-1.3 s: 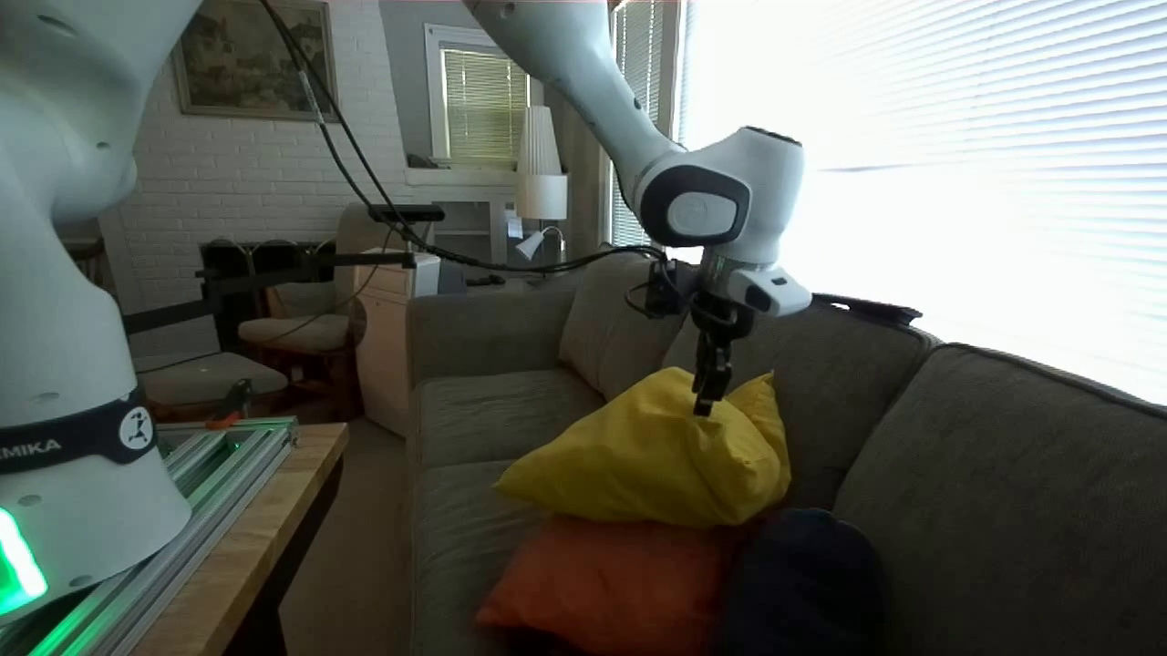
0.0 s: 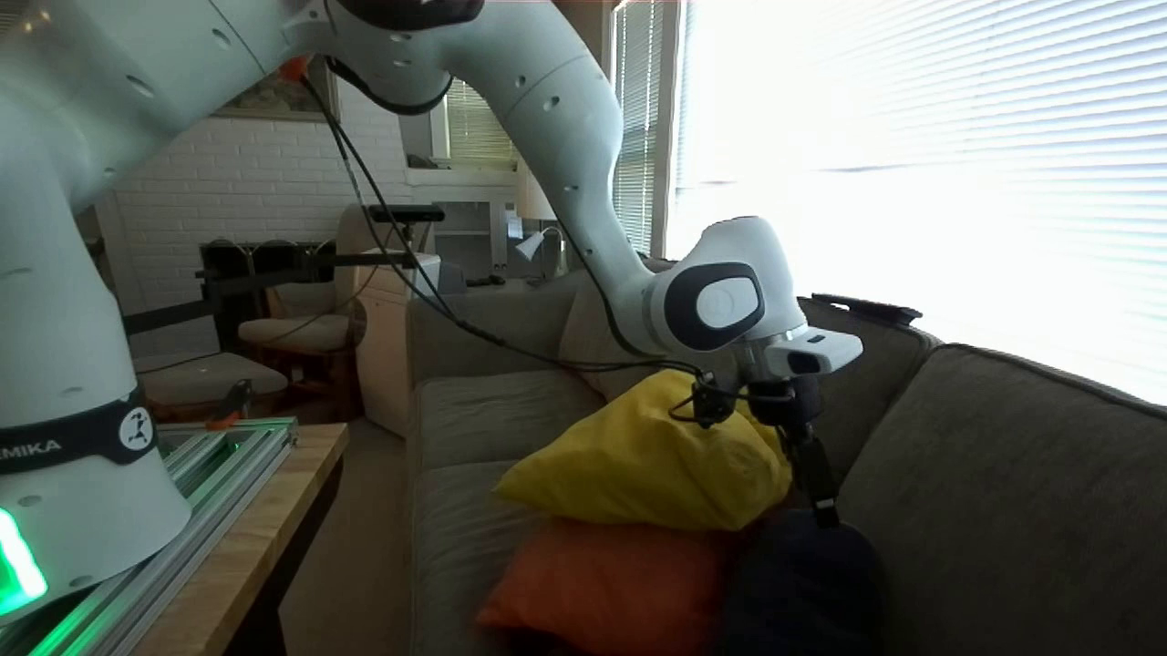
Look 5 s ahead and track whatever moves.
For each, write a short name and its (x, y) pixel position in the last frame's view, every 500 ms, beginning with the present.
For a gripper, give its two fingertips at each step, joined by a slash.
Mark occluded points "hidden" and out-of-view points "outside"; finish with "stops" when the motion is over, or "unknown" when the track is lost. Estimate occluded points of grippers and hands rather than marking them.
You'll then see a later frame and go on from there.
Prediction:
gripper: (828, 521)/(808, 487) (813, 538)/(797, 503) (812, 548)/(802, 523) (815, 523)/(814, 518) (824, 468)/(824, 468) (868, 361)/(867, 361) (851, 351)/(844, 345) (830, 435)/(817, 408) (820, 491)/(807, 458) (811, 534)/(800, 502) (818, 528)/(812, 512)

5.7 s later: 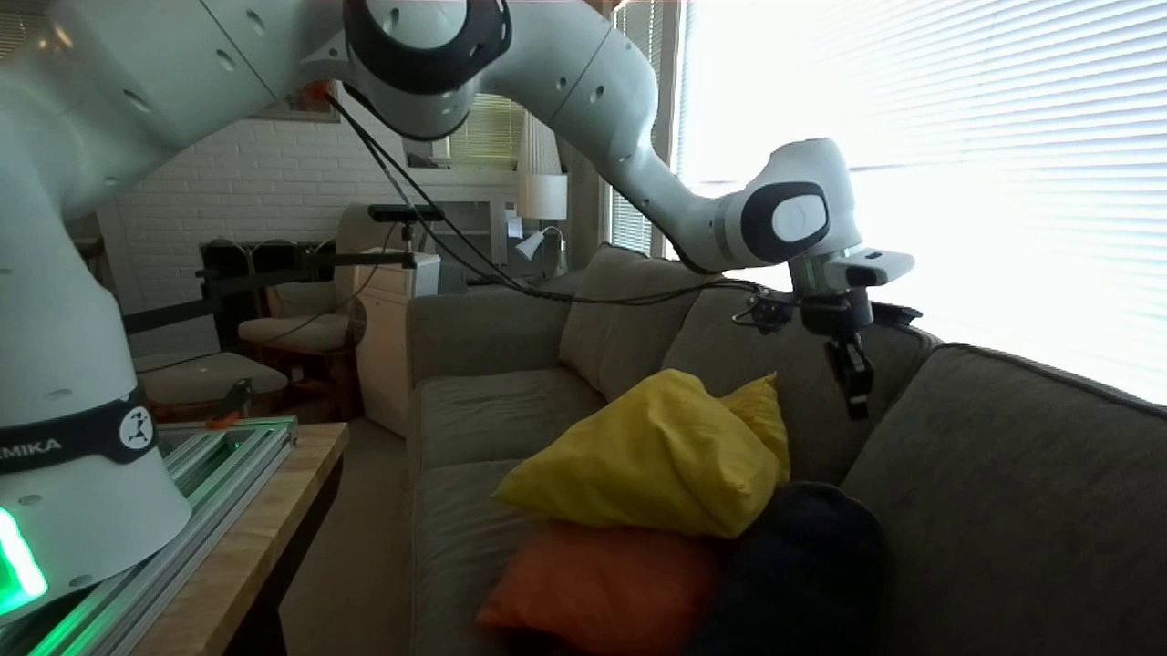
navy blue bolster pillow: (791, 581) (791, 581) (792, 582) (795, 589) (797, 593) (799, 598) (800, 599) (796, 583) (787, 548) (814, 509) (841, 443)
gripper: (860, 418)/(860, 418) (843, 452)/(835, 440) (822, 531)/(810, 499) (832, 544)/(820, 504) (828, 553)/(819, 519) (826, 560)/(823, 545) (825, 561)/(825, 561) (831, 523)/(831, 523) (847, 448)/(847, 448) (872, 392)/(872, 392) (889, 300)/(889, 300)

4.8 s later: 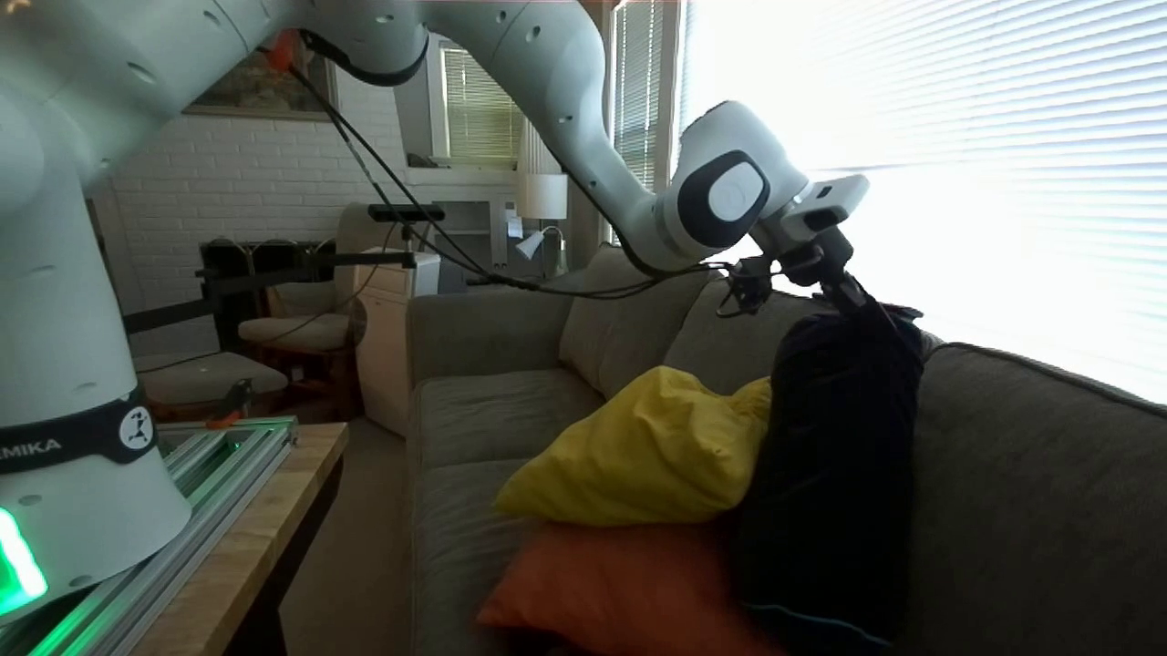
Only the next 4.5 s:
navy blue bolster pillow: (830, 477) (857, 390) (820, 398) (778, 413) stops
gripper: (884, 342)/(884, 342) (873, 245)/(873, 245) (777, 252)/(777, 252) (720, 308)/(720, 308) (722, 327)/(715, 325) (732, 327)/(708, 316) (736, 310)/(705, 294) (796, 258)/(765, 240) (788, 275)/(763, 251) (740, 306)/(720, 282)

